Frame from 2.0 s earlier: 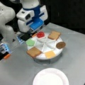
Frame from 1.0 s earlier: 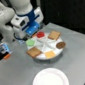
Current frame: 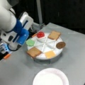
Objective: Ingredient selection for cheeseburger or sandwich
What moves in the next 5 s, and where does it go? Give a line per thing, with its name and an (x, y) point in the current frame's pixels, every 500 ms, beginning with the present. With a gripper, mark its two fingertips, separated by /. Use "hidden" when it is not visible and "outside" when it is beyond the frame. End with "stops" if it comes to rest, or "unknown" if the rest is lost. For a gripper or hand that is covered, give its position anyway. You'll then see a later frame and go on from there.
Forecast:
gripper: (24, 42)/(31, 31) (21, 45)/(27, 34) (21, 49)/(25, 38) (21, 51)/(24, 40) (22, 56)/(25, 45) (25, 59)/(26, 48) (26, 56)/(27, 46) (27, 57)/(27, 47) (28, 57)/(28, 47) (29, 57)/(29, 48) (30, 57)/(30, 48)

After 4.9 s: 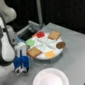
bread slice: (34, 52) (34, 52) (34, 52) (34, 52) (33, 53) (31, 54) (29, 56) (30, 59) (34, 62) (38, 65) (43, 68)
gripper: (29, 57)/(29, 48) (31, 57)/(31, 47) (31, 55)/(31, 49) (31, 53)/(31, 51) (30, 54)/(30, 52) (26, 55)/(26, 53) (25, 57)/(25, 55) (25, 59)/(25, 57) (28, 62)/(28, 60) (32, 65)/(33, 63) (38, 68)/(39, 66)

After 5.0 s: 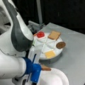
bread slice: (43, 68) (46, 72) (49, 76) (50, 79) (49, 81) (49, 81) (50, 81) (51, 83) stops
gripper: (38, 68)/(39, 66) (42, 71)/(42, 69) (45, 75)/(46, 74) (46, 79)/(46, 77) (45, 81)/(45, 79) (45, 81)/(45, 79) (46, 81)/(46, 79) (46, 82)/(47, 78) outside/(48, 74) outside/(48, 71) (41, 78)/(48, 65)

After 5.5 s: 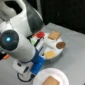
gripper: (34, 69)/(42, 57) (34, 57)/(42, 47) (35, 55)/(43, 46) (40, 49)/(47, 42) (40, 47)/(47, 40) (39, 44)/(45, 38) (38, 44)/(45, 37) (39, 43)/(46, 37) (40, 42)/(47, 37) (41, 45)/(47, 39) (41, 45)/(48, 39)

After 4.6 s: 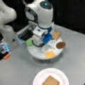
gripper: (41, 45)/(47, 39) (41, 45)/(48, 39) (40, 45)/(47, 39) (40, 46)/(47, 40) (40, 46)/(47, 40) (40, 47)/(47, 41) (40, 47)/(47, 41) (40, 48)/(47, 42) (41, 48)/(47, 42) (41, 48)/(47, 42) (42, 48)/(47, 41)

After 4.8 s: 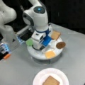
green lettuce leaf: (30, 43) (30, 44) (30, 44) (29, 45) (29, 47) (30, 48) (31, 49) (32, 51) (33, 52) (34, 52) (35, 53)
red tomato slice: hidden hidden hidden (37, 36) (36, 37) (34, 38) (33, 39) (32, 40) (31, 41) (31, 42) (31, 43)
bread slice: (54, 35) (54, 35) (53, 35) (51, 34) (49, 34) (48, 34) (46, 34) (44, 34) (42, 34) (41, 34) (40, 35)
brown burger patty: (61, 45) (61, 44) (61, 44) (61, 42) (60, 41) (59, 40) (59, 39) (58, 37) (57, 36) (56, 36) (55, 35)
yellow cheese slice: (50, 54) (51, 54) (51, 54) (53, 53) (55, 52) (56, 51) (58, 50) (59, 48) (60, 47) (60, 46) (61, 45)
gripper: (42, 48)/(47, 42) (42, 48)/(47, 41) (42, 48)/(47, 41) (43, 49)/(46, 41) (44, 49)/(46, 41) (44, 49)/(45, 41) (46, 49)/(45, 42) (47, 48)/(45, 41) (48, 48)/(45, 42) (48, 48)/(44, 42) (49, 47)/(44, 41)

